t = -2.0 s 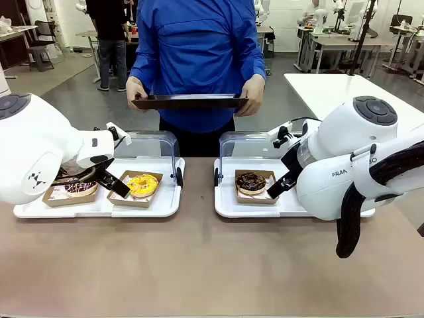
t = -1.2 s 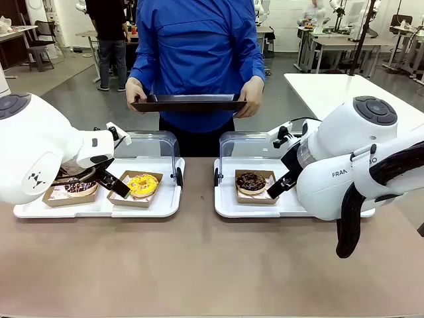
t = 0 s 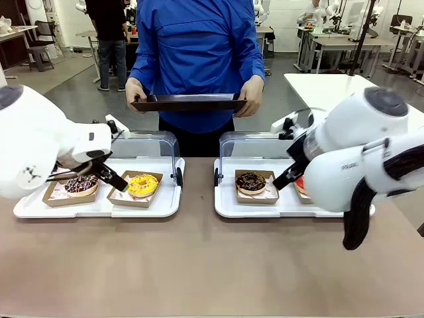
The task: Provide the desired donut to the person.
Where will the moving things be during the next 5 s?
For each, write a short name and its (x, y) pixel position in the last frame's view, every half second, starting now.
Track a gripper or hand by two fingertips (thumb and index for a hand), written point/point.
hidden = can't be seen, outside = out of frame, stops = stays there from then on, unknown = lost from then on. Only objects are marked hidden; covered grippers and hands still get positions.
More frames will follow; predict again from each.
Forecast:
black serving tray: (189, 103) (190, 102) (190, 102) (189, 102) (190, 101) (193, 102) (191, 101) (180, 102) (171, 101) (176, 100) (184, 100)
hand on the left: (144, 99)/(136, 110) (146, 98)/(138, 109) (146, 98)/(138, 109) (145, 97)/(137, 109) (146, 97)/(138, 108) (149, 98)/(140, 106) (147, 97)/(137, 103) (137, 95)/(127, 102) (129, 92)/(118, 99) (132, 91)/(121, 97) (141, 90)/(130, 96)
hand on the right: (240, 99)/(236, 115) (241, 98)/(236, 114) (241, 98)/(236, 114) (240, 98)/(236, 113) (241, 98)/(237, 113) (243, 100)/(240, 112) (243, 101)/(245, 113) (245, 110)/(251, 124) (248, 117)/(253, 132) stops
robot's left gripper: (127, 192)/(106, 177) (100, 167)/(83, 150) (32, 150)/(22, 136) outside outside outside stops
robot's right gripper: (296, 174)/(274, 190) (338, 136)/(322, 156) (370, 132)/(362, 154) (372, 129)/(364, 149) (371, 123)/(363, 144) (371, 119)/(362, 140) (371, 118)/(361, 139) (372, 117)/(362, 138) (372, 117)/(362, 138) (372, 117)/(362, 138) (366, 118)/(358, 140)

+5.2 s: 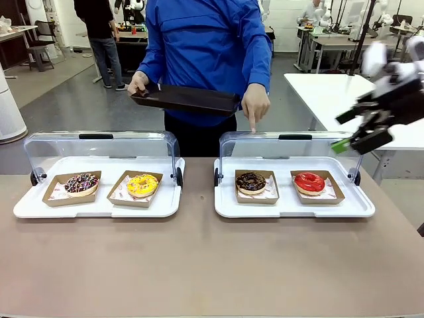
black serving tray: (186, 100) (186, 99) (187, 99) (187, 99) (187, 99) (188, 99) (188, 99) (189, 100) (191, 100) (191, 101) (191, 107)
chocolate donut in a paper box: (256, 187) (256, 187) (256, 187) (256, 187) (256, 187) (257, 188) (258, 185) (266, 168) (277, 145) (281, 133) (282, 132)
hand on the left: (144, 89)/(133, 96) (144, 89)/(134, 95) (145, 88)/(134, 94) (145, 87)/(134, 93) (145, 87)/(134, 93) (145, 87)/(135, 94) (146, 88)/(135, 94) (146, 89)/(135, 96) (146, 91)/(136, 98) (144, 90)/(137, 101) (137, 96)/(135, 111)
hand on the right: (246, 117)/(254, 132) (247, 116)/(253, 132) (247, 116)/(253, 132) (247, 116)/(253, 132) (247, 115)/(253, 132) (248, 115)/(253, 132) (248, 115)/(254, 132) (248, 110)/(250, 126) (248, 100)/(243, 115) (246, 98)/(244, 110) (253, 96)/(253, 109)
robot's right gripper: (336, 123)/(333, 149) (276, 174)/(282, 198) (271, 193)/(279, 217) (267, 188)/(274, 211) (268, 195)/(271, 205) (270, 204)/(270, 205) (271, 200)/(271, 201) (292, 185)/(292, 186) (314, 146)/(314, 147) stops

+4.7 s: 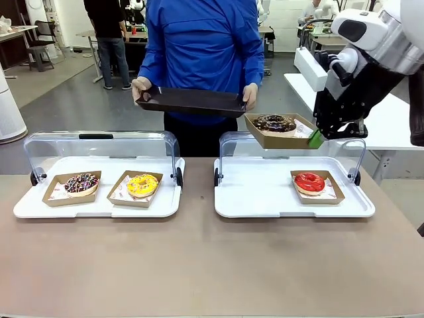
black serving tray: (191, 102) (191, 111) (191, 116) (191, 121) (192, 123) (193, 122) (192, 121) (192, 119) (192, 119) (194, 115) (196, 110)
chocolate donut in a paper box: (282, 131) (282, 132) (282, 132) (282, 132) (270, 125) (225, 103) (220, 118) (221, 118) (222, 117) (222, 112) (223, 107)
hand on the left: (143, 88)/(138, 103) (133, 101)/(134, 117) (133, 103)/(134, 119) (133, 105)/(133, 122) (136, 105)/(135, 122) (136, 105)/(135, 122) (134, 105)/(134, 121) (134, 104)/(133, 120) (133, 103)/(132, 119) (137, 101)/(136, 116) (141, 97)/(141, 111)
hand on the right: (245, 100)/(247, 109) (259, 94)/(256, 110) (259, 102)/(258, 116) (260, 109)/(260, 121) (261, 111)/(261, 123) (261, 111)/(259, 124) (260, 110)/(257, 124) (260, 108)/(258, 122) (260, 107)/(257, 121) (258, 102)/(257, 116) (256, 97)/(257, 111)
robot's right gripper: (312, 144)/(312, 144) (312, 145)/(313, 145) (312, 145)/(313, 145) (312, 145)/(313, 145) (307, 139)/(307, 140) (238, 110)/(238, 111) (231, 127)/(231, 127) (236, 123)/(237, 129) (233, 111)/(236, 125) (231, 107)/(237, 128) (231, 106)/(238, 127)

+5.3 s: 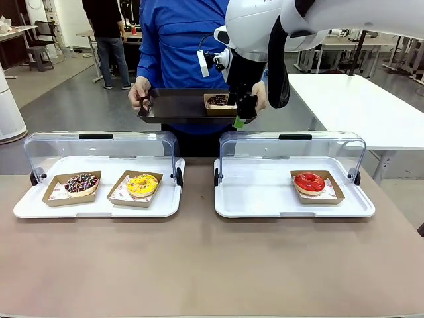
black serving tray: (197, 106) (199, 105) (198, 103) (199, 102) (200, 101) (202, 100) (206, 99) (211, 101) (211, 103) (207, 104) (206, 104)
chocolate donut in a paper box: (223, 105) (225, 103) (225, 101) (225, 100) (227, 99) (229, 99) (232, 98) (236, 99) (236, 100) (233, 100) (232, 100)
hand on the left: (143, 95)/(144, 107) (143, 94)/(145, 105) (141, 93)/(144, 104) (142, 93)/(144, 103) (143, 92)/(146, 103) (145, 92)/(147, 102) (142, 108)/(135, 119) (139, 121)/(127, 132) stops
hand on the right: (255, 95)/(255, 109) (255, 94)/(255, 107) (253, 95)/(254, 106) (252, 97)/(256, 106) (254, 97)/(257, 105) (256, 97)/(258, 104) (260, 95)/(262, 103) (265, 96)/(268, 105) (265, 97)/(267, 106) (261, 96)/(264, 104) (260, 96)/(262, 104)
robot's left gripper: outside outside outside outside outside outside outside outside outside outside (59, 176)/(58, 156)
robot's right gripper: (230, 106)/(237, 126) (231, 106)/(237, 126) (255, 96)/(256, 118) (319, 110)/(313, 132) (347, 118)/(338, 138) (350, 113)/(340, 132) stops

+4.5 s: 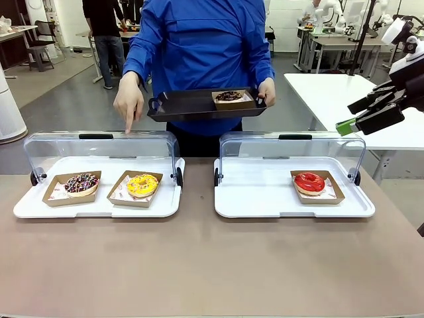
yellow donut in a paper box: (136, 189) (136, 189) (136, 189) (136, 189) (136, 189) (136, 189) (135, 188) (132, 185) (130, 182) (107, 164) (87, 143)
hand on the left: (137, 120)/(127, 133) (137, 120)/(128, 133) (138, 121)/(128, 133) (138, 121)/(128, 133) (138, 121)/(128, 133) (138, 121)/(128, 133) (138, 121)/(128, 133) (137, 121)/(128, 133) (137, 121)/(128, 133) (144, 104)/(142, 119) (152, 100)/(149, 111)
robot's left gripper: outside (59, 176)/(58, 156) (102, 195)/(104, 171) (105, 198)/(109, 174) (109, 202)/(115, 179) (114, 202)/(117, 192) (117, 202)/(118, 198) (117, 203)/(118, 201) (111, 197)/(111, 197) (80, 187)/(80, 187) (44, 152)/(44, 152)

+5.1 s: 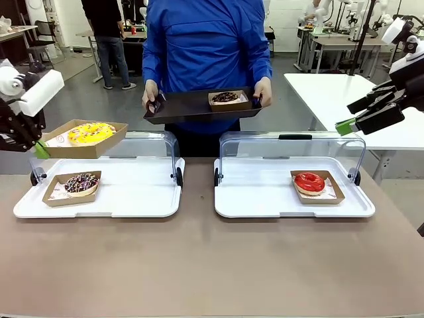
black serving tray: (203, 105) (201, 106) (198, 106) (194, 118) (191, 125) stops
chocolate donut in a paper box: (229, 101) (228, 102) (225, 102) (224, 114) (224, 122) stops
yellow donut in a paper box: (84, 139) (82, 135) (81, 133) (81, 133) (81, 133) (81, 133) (93, 128) (119, 120) (138, 120) (157, 121) (168, 121)
hand on the left: (153, 100)/(150, 111) (151, 100)/(149, 110) (144, 97)/(143, 109) (134, 107)/(133, 119) (131, 110)/(130, 125) (131, 111)/(129, 126) stops
hand on the right: (256, 95)/(260, 104) (256, 96)/(259, 105) (256, 93)/(259, 105) (256, 105)/(259, 116) (257, 116)/(259, 126) (257, 119)/(259, 128) stops
robot's left gripper: (44, 155)/(45, 154) (43, 152)/(43, 151) (43, 151)/(43, 151) (43, 152)/(43, 151) (43, 152)/(43, 151) (43, 152)/(43, 151) (44, 151)/(44, 151) (102, 123)/(103, 123) (140, 119)/(140, 119) (151, 130)/(152, 125) (143, 131)/(148, 121)

